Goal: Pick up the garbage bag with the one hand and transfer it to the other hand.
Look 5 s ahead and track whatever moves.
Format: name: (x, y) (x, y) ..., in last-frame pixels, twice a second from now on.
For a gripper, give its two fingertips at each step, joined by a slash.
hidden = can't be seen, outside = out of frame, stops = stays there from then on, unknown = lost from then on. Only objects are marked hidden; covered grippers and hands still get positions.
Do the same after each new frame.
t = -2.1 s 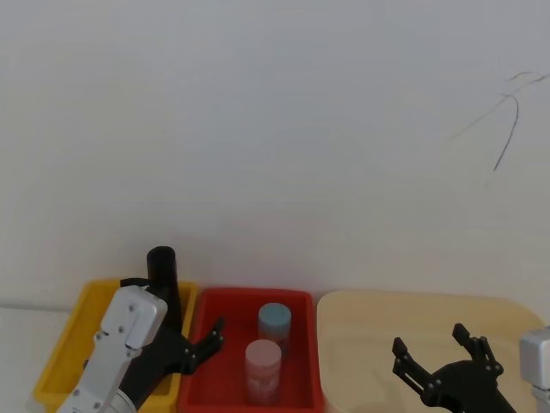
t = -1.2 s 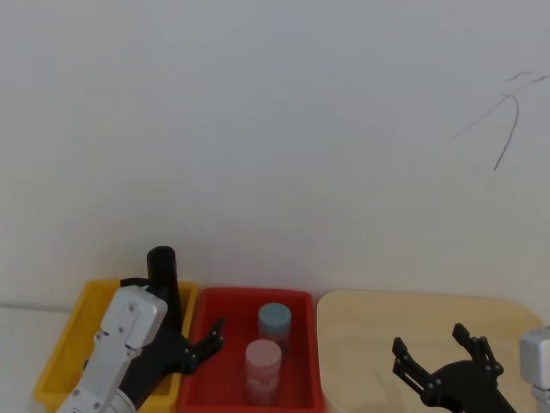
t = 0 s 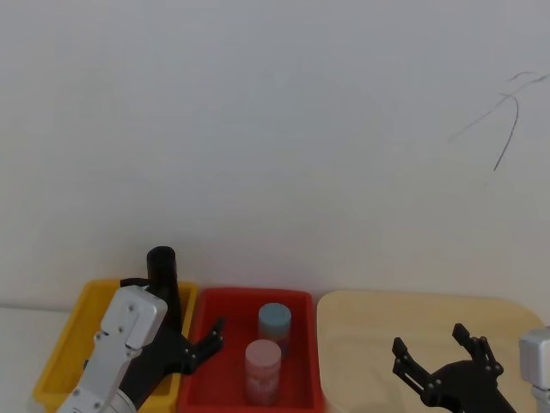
robot's left gripper: (167, 291)/(220, 321) (167, 291)/(220, 321) (167, 292)/(220, 324) (131, 304)/(183, 336) (97, 309)/(149, 338) (93, 308)/(144, 334) (95, 306)/(144, 329) (111, 308)/(158, 331) (128, 306)/(173, 329) (131, 299)/(177, 321) (130, 295)/(172, 316)

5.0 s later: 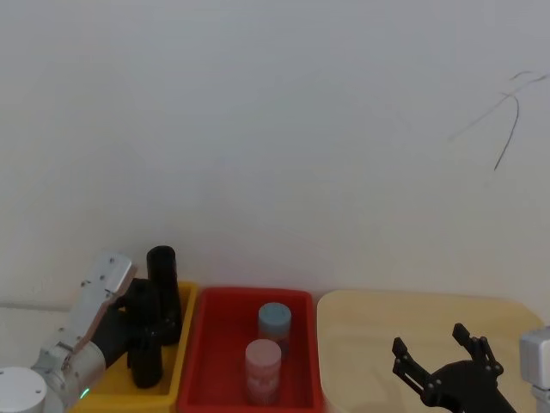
black garbage bag roll: (143, 332) (142, 331) (146, 323) (157, 294) (168, 254) (214, 243) (262, 258) (273, 262) (284, 267) (289, 269) (289, 269)
robot's left gripper: (130, 295)/(172, 316) (138, 298)/(162, 310) (142, 294)/(163, 304) (155, 259)/(177, 270) (164, 217)/(186, 228) (210, 204)/(231, 214) (262, 220)/(283, 232) (282, 226)/(303, 240) (289, 229)/(310, 243) stops
robot's right gripper: (396, 341)/(453, 326) (396, 341)/(453, 326) (396, 341)/(453, 326) (396, 341)/(453, 326) (396, 341)/(453, 326) (396, 341)/(453, 326) (396, 341)/(453, 326) (389, 336)/(445, 318) (356, 334)/(405, 306) (317, 337)/(360, 300) (302, 330)/(343, 293)

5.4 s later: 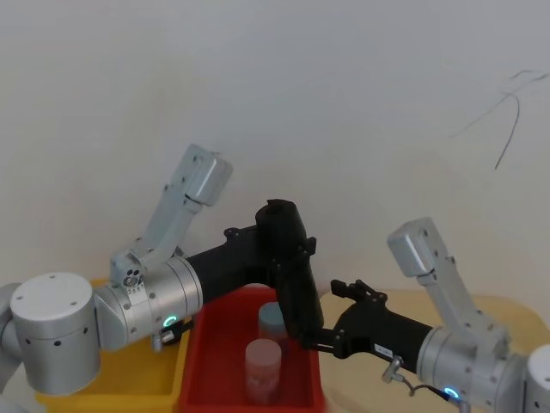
black garbage bag roll: (290, 269) (288, 270) (287, 270) (285, 270) (283, 269) (289, 264) (296, 258) (311, 254) (355, 252) (400, 251) (430, 266)
robot's left gripper: (291, 230)/(312, 244) (291, 230)/(312, 244) (291, 229)/(312, 244) (291, 230)/(312, 244) (291, 230)/(312, 244) (291, 230)/(312, 244) (287, 226)/(317, 247) (279, 222)/(324, 253) (279, 222)/(324, 252) (279, 222)/(324, 252) (255, 221)/(302, 249)
robot's right gripper: (289, 322)/(330, 286) (268, 317)/(308, 281) (246, 321)/(286, 285) (241, 318)/(279, 284) (248, 309)/(270, 290) (248, 309)/(270, 289) (255, 303)/(278, 285) (271, 288)/(295, 272) (315, 272)/(341, 260) (365, 278)/(391, 268) (399, 296)/(426, 288)

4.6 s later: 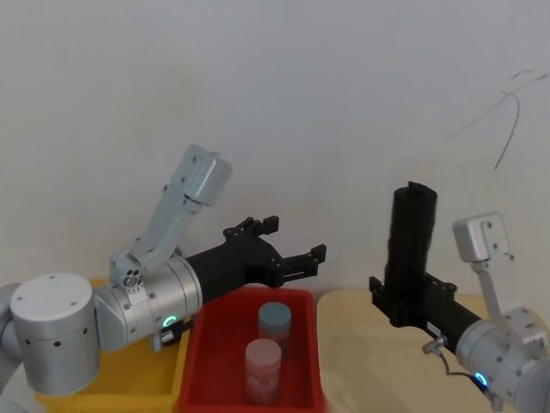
black garbage bag roll: (409, 250) (435, 269) (460, 289) (464, 337) (458, 364) (456, 365) stops
robot's left gripper: (277, 222)/(322, 252) (247, 222)/(294, 249) (198, 233)/(247, 255) (168, 246)/(219, 266) (159, 250)/(211, 270) stops
robot's right gripper: (373, 281)/(400, 271) (404, 300)/(431, 292) (431, 318)/(459, 312) (448, 335)/(489, 327) (450, 342)/(504, 333) (439, 341)/(491, 329) (380, 343)/(428, 323) (340, 348)/(385, 323) (331, 331)/(374, 304) (330, 325)/(371, 296) (307, 338)/(347, 310)

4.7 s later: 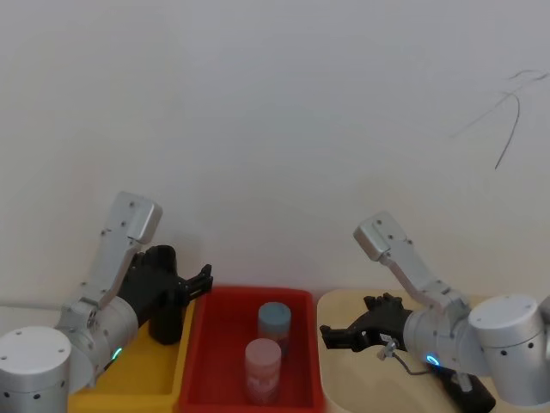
robot's right gripper: (321, 332)/(362, 302) (297, 339)/(337, 312) (281, 342)/(320, 317) (263, 350)/(302, 323) (248, 359)/(286, 329) (244, 365)/(281, 334) (248, 365)/(284, 335) (243, 371)/(279, 340) (243, 373)/(277, 343) (248, 369)/(272, 348) (250, 366)/(273, 346)

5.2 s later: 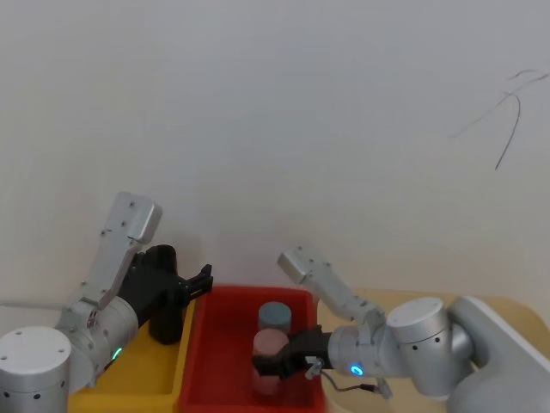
pink-lidded jar: (269, 361) (290, 335) (317, 300) (369, 274) (401, 317) (397, 370) (403, 378) stops
robot's right gripper: (254, 359)/(279, 339) (274, 331)/(300, 314) (305, 293)/(333, 280) (356, 270)/(385, 259) (386, 312)/(415, 301) (390, 340)/(426, 328) (389, 349)/(434, 334) (393, 322)/(440, 307) (399, 291)/(450, 277) (391, 286)/(445, 272) (389, 285)/(444, 271)

